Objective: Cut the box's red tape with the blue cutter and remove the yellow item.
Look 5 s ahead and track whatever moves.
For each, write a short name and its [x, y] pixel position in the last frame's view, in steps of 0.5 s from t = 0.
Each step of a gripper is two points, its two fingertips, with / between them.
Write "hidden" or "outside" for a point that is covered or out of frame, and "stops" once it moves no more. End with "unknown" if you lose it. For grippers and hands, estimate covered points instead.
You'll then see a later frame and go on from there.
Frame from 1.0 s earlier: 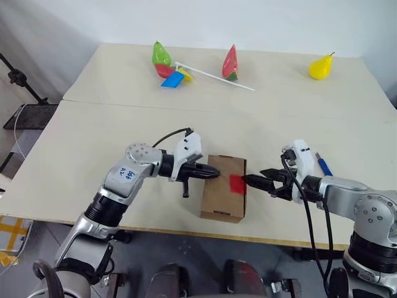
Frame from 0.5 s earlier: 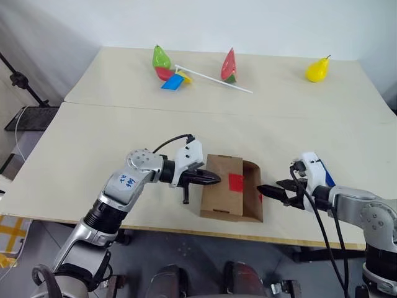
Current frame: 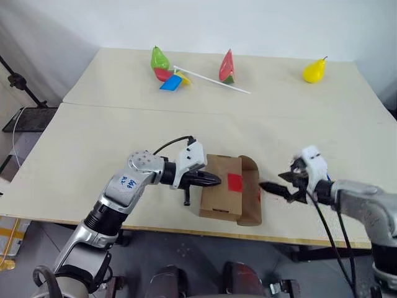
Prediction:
cardboard box with red tape: [230, 188] [230, 188] [229, 188] [241, 183] [268, 169] [261, 168] [256, 169] [255, 170] [254, 178] [256, 183] [257, 183]
left gripper: [221, 182]/[221, 180] [221, 183]/[220, 181] [220, 183]/[220, 181] [231, 179]/[230, 177] [248, 170]/[246, 168] [228, 178]/[226, 176] [218, 181]/[217, 180] [235, 167]/[234, 165] [209, 181]/[208, 179] [186, 185]/[183, 179] [178, 188]/[177, 176]
right gripper: [259, 184]/[277, 175] [244, 183]/[246, 181] [242, 184]/[243, 182] [253, 178]/[254, 176] [277, 156]/[278, 154] [265, 152]/[266, 150] [258, 154]/[259, 152] [258, 156]/[260, 154] [276, 167]/[278, 165] [283, 175]/[285, 174] [298, 182]/[312, 165]

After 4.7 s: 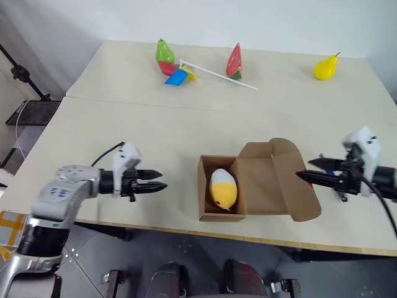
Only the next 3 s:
cardboard box with red tape: [256, 183] [257, 182] [258, 181] [261, 180] [268, 177] [276, 180] [273, 179]
yellow and white plush mango: [223, 189] [221, 190] [219, 192] [224, 181] [219, 134] [108, 147] [110, 152]
left gripper: [167, 186]/[163, 174] [186, 190]/[186, 177] [204, 195]/[210, 179] [224, 184]/[231, 169] [217, 131]/[214, 125] [108, 146]/[99, 139] [112, 153]/[92, 139]
right gripper: [295, 173]/[308, 162] [300, 187]/[314, 167] [305, 201]/[321, 171] [308, 211]/[325, 174] [292, 202]/[307, 166] [254, 191]/[260, 154] [264, 184]/[271, 147]

